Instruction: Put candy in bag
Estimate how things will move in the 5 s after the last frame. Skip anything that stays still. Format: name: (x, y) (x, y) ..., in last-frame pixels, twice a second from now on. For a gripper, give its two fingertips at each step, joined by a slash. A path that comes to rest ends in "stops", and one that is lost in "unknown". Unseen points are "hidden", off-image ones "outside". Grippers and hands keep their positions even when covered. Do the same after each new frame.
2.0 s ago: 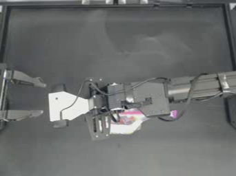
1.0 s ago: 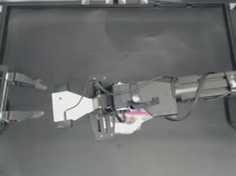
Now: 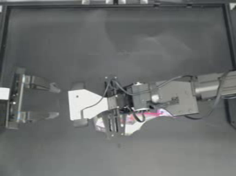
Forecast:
left gripper: (60, 91)/(59, 114) (74, 93)/(73, 116) (85, 96)/(84, 117) (92, 98)/(91, 118) (97, 100)/(96, 118) (97, 107)/(96, 112) (97, 109)/(97, 111) stops
right gripper: (94, 108)/(94, 110) (97, 108)/(97, 110) (99, 108)/(99, 110) (99, 108)/(100, 110) (100, 108)/(100, 110) (100, 108)/(100, 110) (100, 108)/(101, 110) (102, 108)/(102, 110) (103, 108)/(104, 110) (105, 108)/(105, 110) (114, 109)/(114, 111)

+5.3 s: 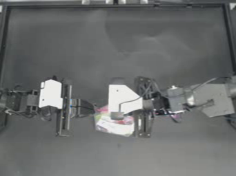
clear zip bag with pink zipper: (125, 119) (125, 119) (125, 118) (126, 118) (127, 118) (127, 118) (126, 116) (125, 110) (122, 103) (120, 99) (119, 99)
left gripper: (97, 109)/(97, 111) (97, 109)/(97, 111) (97, 109)/(97, 111) (97, 109)/(97, 111) (97, 109)/(97, 111) (97, 109)/(97, 111) (96, 109)/(96, 110) (95, 104)/(95, 105) (93, 97)/(92, 98) (91, 93)/(90, 94) (91, 93)/(90, 94)
right gripper: (120, 109)/(120, 111) (133, 110)/(133, 112) (144, 111)/(144, 113) (153, 112)/(152, 114) (160, 113)/(160, 115) (162, 114)/(162, 116) (159, 110)/(159, 112) (157, 105)/(156, 107) (154, 99)/(154, 101) (151, 93)/(150, 95) (148, 92)/(148, 94)

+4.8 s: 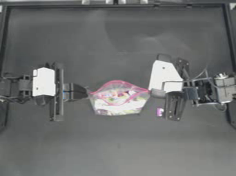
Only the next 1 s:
left gripper: (90, 92)/(89, 94) (92, 94)/(92, 95) (95, 95)/(95, 96)
right gripper: (149, 91)/(149, 93) (148, 94)/(147, 96) (147, 96)/(146, 98)

